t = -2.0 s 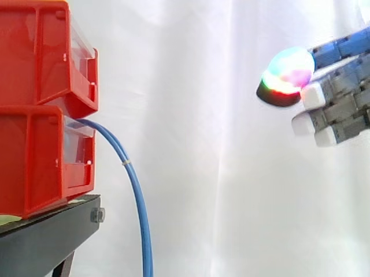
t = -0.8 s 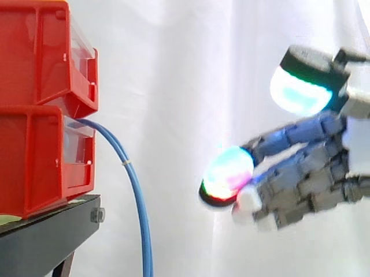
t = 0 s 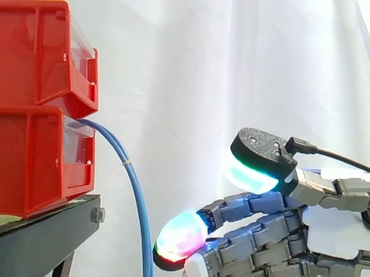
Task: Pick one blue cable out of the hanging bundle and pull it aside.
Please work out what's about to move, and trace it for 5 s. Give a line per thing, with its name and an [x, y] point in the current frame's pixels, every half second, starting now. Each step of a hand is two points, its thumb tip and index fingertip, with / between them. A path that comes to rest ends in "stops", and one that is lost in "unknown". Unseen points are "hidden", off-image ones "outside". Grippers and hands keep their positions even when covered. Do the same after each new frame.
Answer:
blue cable: [135, 182] [135, 182] [127, 184] [139, 178] [150, 172] [164, 166] [184, 153] [198, 135] [195, 125] [200, 124] [203, 124]
blue cable: [133, 182] [133, 182] [120, 185] [133, 178] [145, 172] [159, 167] [178, 155] [191, 133] [188, 121] [196, 120] [198, 120]
blue cable: [134, 182] [134, 182] [124, 185] [136, 178] [148, 172] [162, 167] [180, 154] [193, 134] [191, 122] [194, 118] [197, 119]
five-fingered robot hand: [230, 166]/[165, 247] [196, 178]/[121, 256] [185, 167]/[91, 263] [177, 157]/[100, 226] [169, 148]/[109, 189] [172, 146]/[122, 167] [182, 130]/[146, 154] [186, 105]/[166, 132] [197, 115]/[172, 127] [198, 81]/[177, 123] [195, 93]/[181, 123]

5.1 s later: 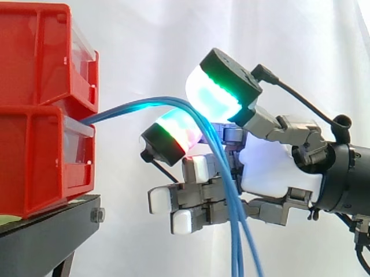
blue cable: [203, 123] [198, 136] [210, 137] [206, 126] [203, 114] [202, 114] [202, 116] [203, 119] [205, 125] [209, 132] [214, 133]
blue cable: [198, 120] [193, 134] [206, 134] [203, 124] [200, 114] [199, 114] [200, 115] [200, 118] [197, 124] [203, 131] [178, 150]
blue cable: [197, 119] [191, 133] [205, 133] [174, 155] [142, 176] [136, 181] stops
five-fingered robot hand: [195, 95]/[182, 123] [214, 122]/[183, 143] [194, 107]/[190, 138] [203, 114]/[189, 129] [211, 120]/[188, 120] [210, 116]/[188, 120] [207, 109]/[189, 121] [206, 109]/[190, 124] [218, 135]/[190, 132] [207, 117]/[191, 135] [203, 106]/[192, 135]

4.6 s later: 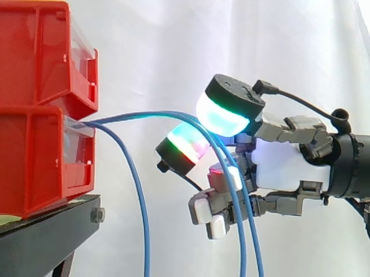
blue cable: [209, 133] [215, 133] [221, 133] [221, 130] [220, 129] [219, 129] [221, 134] [218, 150] [216, 160] [216, 163] [216, 167]
blue cable: [204, 132] [172, 155] [139, 177] [135, 179] stops
five-fingered robot hand: [205, 114]/[191, 136] [203, 104]/[193, 134] [202, 93]/[194, 133] [202, 104]/[196, 130] [205, 102]/[194, 131] [207, 107]/[195, 131] [208, 114]/[196, 131] [215, 139]/[205, 155] [219, 154]/[211, 169] [221, 159]/[213, 173] [223, 163]/[216, 177]

